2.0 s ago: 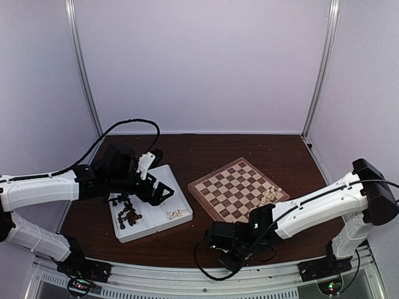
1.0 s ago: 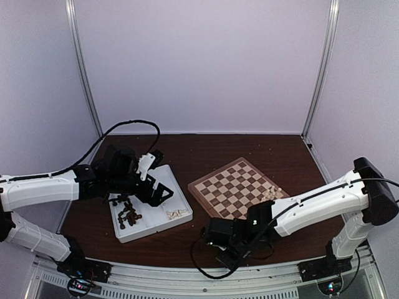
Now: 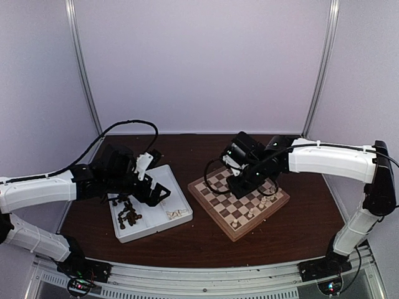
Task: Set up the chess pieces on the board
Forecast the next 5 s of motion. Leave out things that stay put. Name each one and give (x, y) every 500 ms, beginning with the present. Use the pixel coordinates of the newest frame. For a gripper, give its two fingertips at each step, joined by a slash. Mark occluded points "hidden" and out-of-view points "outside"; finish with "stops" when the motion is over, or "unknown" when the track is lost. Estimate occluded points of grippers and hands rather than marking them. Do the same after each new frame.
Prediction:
robot's left gripper: (152, 180)/(170, 193) (152, 180)/(170, 193) (151, 179)/(169, 192) (151, 179)/(169, 192) (151, 179)/(169, 192) (151, 180)/(169, 193) (151, 179)/(169, 192) (147, 180)/(162, 188) (157, 183)/(169, 189) (154, 180)/(170, 185) (163, 180)/(176, 180)
robot's right gripper: (233, 191)/(235, 190) (254, 188)/(256, 188) (261, 189)/(263, 188) (262, 192)/(264, 191) (261, 194)/(263, 193) (260, 195)/(264, 193) (258, 188)/(262, 186) (253, 179)/(258, 177) (240, 175)/(244, 173) (232, 174)/(236, 172) (229, 176)/(233, 174)

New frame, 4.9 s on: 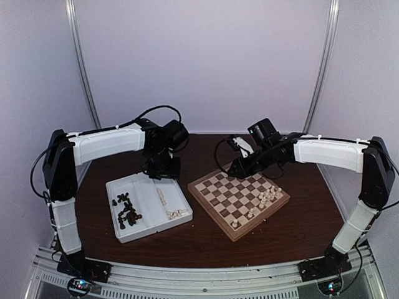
white knight: (163, 201) (163, 201) (163, 201) (163, 200) (164, 199) (166, 198) (165, 191) (170, 182) (182, 178) (193, 173) (195, 174)
white bishop: (160, 192) (160, 192) (160, 192) (160, 192) hidden hidden hidden hidden hidden (188, 186) (188, 187)
robot's left gripper: (161, 178)/(175, 179) (165, 183)/(174, 182) (160, 190)/(170, 190) (160, 194)/(170, 193) (161, 197)/(169, 196) (166, 196)/(169, 196) (164, 186)/(167, 185) (168, 181)/(172, 181) (183, 182)/(186, 183) (190, 180)/(192, 181) (193, 181)/(195, 183)
robot's right gripper: (228, 174)/(232, 173) (233, 170)/(237, 168) (233, 169)/(237, 168) (233, 169)/(237, 168) (233, 169)/(237, 168) (233, 169)/(237, 168) (233, 170)/(237, 169) (228, 169)/(232, 169) (216, 167)/(220, 168) (202, 167)/(207, 168) (199, 169)/(204, 170)

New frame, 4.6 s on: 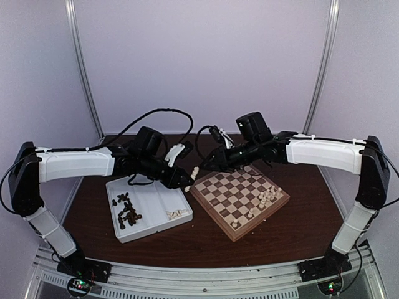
white knight: (195, 173) (195, 175) (196, 176) (196, 178) (205, 176) (215, 175) (231, 179) (249, 189) (250, 203) (248, 215) (245, 218)
white bishop: (188, 187) (188, 188) (189, 189) (190, 189) (185, 190) (181, 190) (177, 189) stops
robot's left gripper: (191, 181)/(193, 182) (194, 182)/(196, 183) (194, 182)/(196, 184) (193, 183)/(195, 184) (191, 184)/(192, 186) (187, 187)/(188, 189) (179, 183)/(181, 184) stops
robot's right gripper: (201, 167)/(206, 168) (199, 168)/(203, 169) (197, 169)/(201, 170) (197, 171)/(198, 171) (197, 171)/(197, 171) (204, 168)/(205, 168) (234, 175)/(235, 175) (251, 183)/(252, 183) (247, 198)/(248, 198) (244, 209)/(245, 208) (242, 212)/(243, 211)

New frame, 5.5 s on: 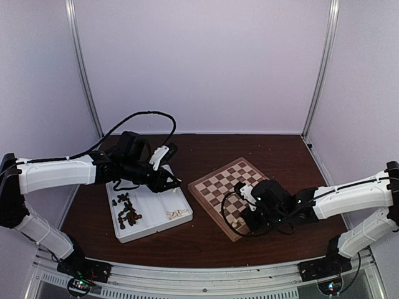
white bishop: (175, 189) (174, 190) (173, 190) (177, 184) (182, 168) (187, 151) (187, 150) (188, 148) stops
robot's left gripper: (177, 182)/(179, 184) (176, 184)/(178, 185) (176, 184)/(178, 186) (177, 182)/(179, 183) (182, 160)/(184, 159) (184, 144)/(186, 141) stops
robot's right gripper: (241, 215)/(242, 214) (241, 215)/(242, 214) (241, 216)/(245, 213) (237, 203)/(242, 199) (211, 175)/(219, 170) (192, 167)/(202, 161) (187, 156)/(197, 150) (185, 154)/(193, 149) (185, 152)/(191, 149) stops

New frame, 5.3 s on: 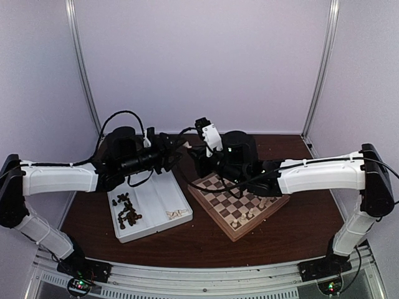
white bishop: (188, 146) (225, 161) (248, 180) (263, 197) (259, 206) (258, 207) stops
robot's left gripper: (182, 153)/(185, 139) (162, 149)/(172, 143) (162, 161)/(173, 166) (159, 162)/(170, 171) (160, 165)/(171, 174) (164, 169)/(174, 176) (166, 170)/(176, 177) (166, 170)/(176, 177) (167, 171)/(177, 178) (167, 171)/(177, 178) (157, 172)/(173, 182)
robot's right gripper: (190, 150)/(193, 149) (228, 161)/(231, 160) (262, 191)/(265, 190) (266, 202)/(269, 201) (262, 207)/(264, 205) (259, 207)/(262, 206) (259, 208)/(261, 207) (257, 210)/(260, 209) (257, 210)/(261, 208) (257, 209)/(261, 207) (259, 197)/(265, 195)

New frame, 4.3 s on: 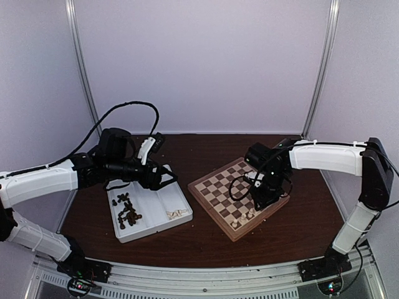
white pawn: (170, 214) (170, 214) (170, 214) (170, 214) (170, 214) hidden hidden hidden hidden hidden (165, 200)
white pawn: (182, 212) (182, 212) (182, 212) (182, 212) (182, 212) (182, 212) (182, 212) hidden hidden hidden (171, 200)
robot's left gripper: (167, 171)/(177, 178) (164, 171)/(177, 181) (146, 170)/(161, 179) (164, 195)/(171, 200) (168, 207)/(173, 212) (172, 209)/(179, 218) (167, 202)/(174, 211) (168, 190)/(177, 199) (174, 194)/(179, 201) (171, 197)/(176, 203) (169, 191)/(172, 196)
robot's right gripper: (257, 209)/(261, 207) (258, 204)/(264, 201) (255, 180)/(262, 177) (251, 174)/(258, 171) (248, 173)/(254, 170) (246, 171)/(252, 168) (246, 171)/(252, 168) (246, 171)/(252, 168) (246, 171)/(252, 168) (246, 171)/(252, 168) (243, 170)/(249, 168)

